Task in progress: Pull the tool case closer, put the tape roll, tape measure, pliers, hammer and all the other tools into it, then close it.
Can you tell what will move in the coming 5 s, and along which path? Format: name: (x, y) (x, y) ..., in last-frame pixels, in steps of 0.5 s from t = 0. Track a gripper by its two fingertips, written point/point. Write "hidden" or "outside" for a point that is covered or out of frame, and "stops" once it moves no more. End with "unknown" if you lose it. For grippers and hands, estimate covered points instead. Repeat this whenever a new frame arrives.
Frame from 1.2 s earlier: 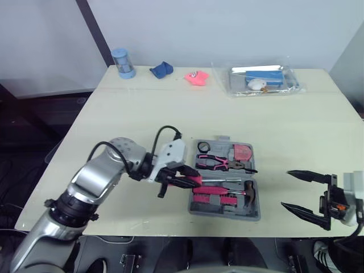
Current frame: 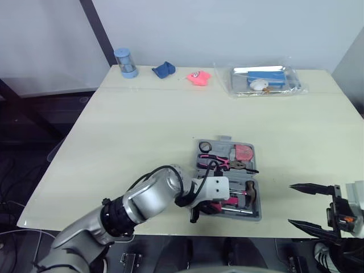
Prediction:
left gripper: (220, 213)/(220, 205) (224, 214)/(224, 206) (225, 219)/(225, 201) (224, 219)/(224, 190) (225, 207)/(225, 190) (226, 205)/(225, 203) (224, 209)/(224, 207) (223, 211)/(222, 208) (204, 178)/(204, 176) (189, 168)/(188, 166) (192, 169)/(191, 167)
right gripper: (288, 220)/(289, 186) (288, 224)/(289, 190) (289, 226)/(289, 192) (289, 223)/(290, 189) (288, 221)/(289, 187) (286, 221)/(287, 187) (284, 218)/(287, 185) (281, 213)/(284, 183) (270, 193)/(278, 171) (260, 181)/(262, 176) (254, 178)/(254, 176)

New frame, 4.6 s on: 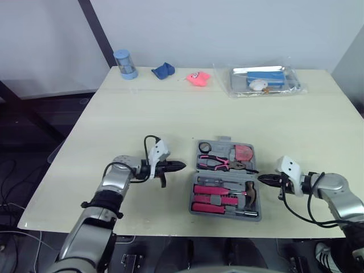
pink-handled screwdriver: (224, 210) (224, 210) (223, 210) (223, 212) (224, 216) (226, 221) (227, 226) stops
grey tool case: (225, 181) (225, 181) (224, 180) (224, 181) (224, 185) (226, 189) (227, 193) stops
left gripper: (186, 166)/(185, 164) (193, 169)/(193, 168) (196, 173)/(196, 171) (196, 174)/(196, 173) (197, 178)/(196, 176) (198, 181)/(197, 180) (199, 185)/(198, 183) (198, 186)/(197, 184) (198, 186)/(197, 184) (202, 195)/(202, 193) (206, 203)/(206, 201)
right gripper: (258, 179)/(258, 177) (253, 177)/(253, 176) (250, 177)/(251, 175) (250, 177)/(250, 176) (250, 180)/(251, 178) (252, 184)/(252, 182) (253, 188)/(254, 187) (253, 188)/(253, 187) (253, 188)/(254, 187) (248, 179)/(249, 177) (243, 170)/(243, 168)

